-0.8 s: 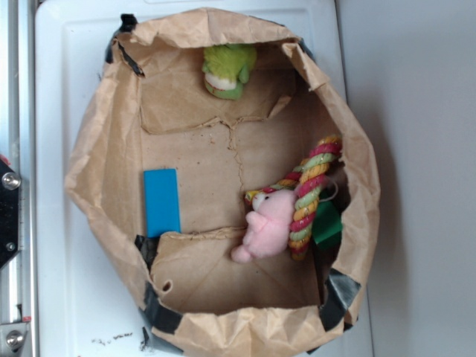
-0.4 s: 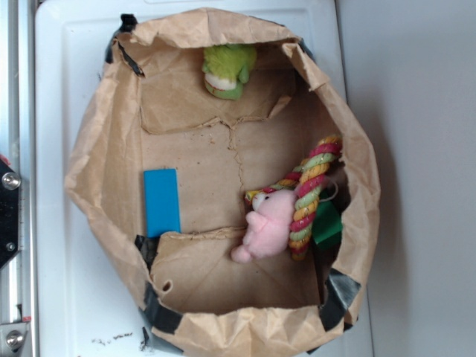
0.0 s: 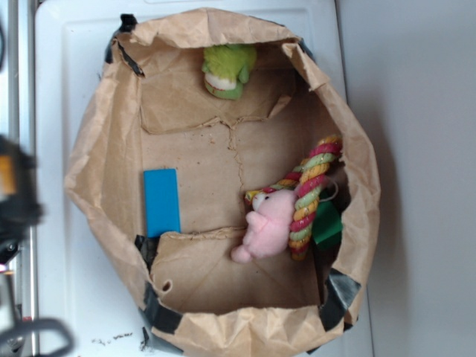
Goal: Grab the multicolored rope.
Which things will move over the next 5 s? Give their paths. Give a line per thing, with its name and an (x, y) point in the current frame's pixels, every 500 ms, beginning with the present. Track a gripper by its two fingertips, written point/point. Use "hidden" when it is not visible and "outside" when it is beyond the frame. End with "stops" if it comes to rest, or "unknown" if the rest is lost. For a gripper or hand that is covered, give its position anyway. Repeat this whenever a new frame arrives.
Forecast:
black robot gripper: outside outside (238, 134)/(238, 208) (224, 135)/(227, 209) (201, 136)/(210, 210) (217, 139)/(227, 210) (249, 144)/(259, 208) (299, 149)/(305, 208) (307, 156)/(312, 210) (303, 162)/(309, 213) (302, 169)/(311, 221)

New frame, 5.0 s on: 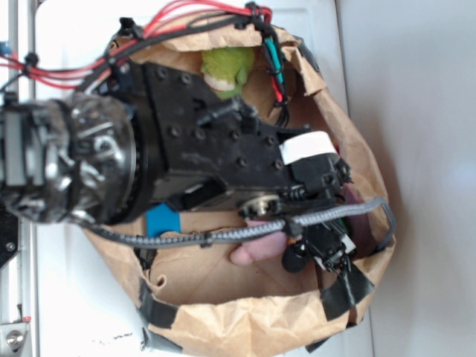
multicolored twisted rope: (306, 192) (308, 191) (308, 191) (308, 191) (307, 191) (308, 190) (306, 190) (301, 192) (274, 186) (243, 172) (213, 154)
pink plush bunny: (267, 226) (267, 226) (267, 226) (267, 226) (267, 226) (266, 226) (261, 227) (251, 229) (247, 232) stops
black robot gripper: (302, 169)/(311, 221) (299, 167)/(306, 218) (301, 166)/(305, 217) (302, 166)/(305, 218) (302, 167)/(303, 219) (302, 170)/(307, 205) (304, 174)/(311, 193) (306, 177)/(310, 196) (299, 170)/(297, 191) (279, 157)/(273, 178) (251, 141)/(243, 164)

